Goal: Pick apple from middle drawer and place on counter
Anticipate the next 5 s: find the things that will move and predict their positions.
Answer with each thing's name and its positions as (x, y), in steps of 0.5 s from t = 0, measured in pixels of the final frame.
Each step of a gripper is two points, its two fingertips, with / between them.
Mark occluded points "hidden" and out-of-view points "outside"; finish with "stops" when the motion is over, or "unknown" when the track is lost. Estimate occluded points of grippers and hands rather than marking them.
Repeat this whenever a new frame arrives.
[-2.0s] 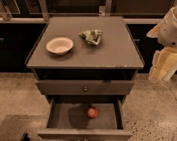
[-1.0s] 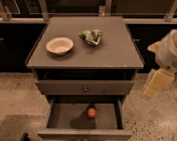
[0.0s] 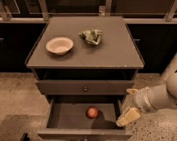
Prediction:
robot gripper with yellow fingers: (118, 125)/(127, 90) (117, 129)/(131, 98) (115, 131)/(130, 102) (111, 128)/(125, 103) (103, 122)/(116, 98) (103, 122)/(115, 98) (98, 121)/(110, 99) (93, 121)/(104, 100) (88, 121)/(99, 101) (85, 121)/(95, 103) (84, 120)/(92, 105)

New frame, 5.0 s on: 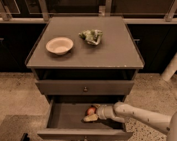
red apple: (92, 113) (92, 112) (91, 112) (92, 113) (97, 116) (103, 116) (104, 110) (101, 90) (97, 81) (95, 83) (93, 84)
robot gripper with yellow fingers: (84, 120)/(92, 105) (85, 118)/(91, 106) (85, 116)/(90, 107) (85, 116)/(91, 107) (90, 120)/(97, 108) (94, 120)/(103, 107) (95, 114)/(103, 101) (93, 95)/(99, 82) (90, 87)/(93, 74) (88, 89)/(92, 75) (84, 91)/(90, 76)

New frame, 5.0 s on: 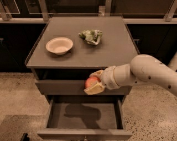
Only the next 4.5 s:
red apple: (93, 84) (88, 81) (84, 77) (90, 65) (95, 54) (99, 45) (101, 45) (100, 45) (100, 44) (105, 49)
robot gripper with yellow fingers: (84, 91)/(90, 76) (79, 89)/(85, 71) (73, 87)/(81, 66) (80, 75)/(87, 55) (86, 62)/(92, 44) (91, 53)/(96, 37) (92, 51)/(98, 36) (92, 51)/(98, 36) (92, 51)/(98, 36) (92, 56)/(104, 30)

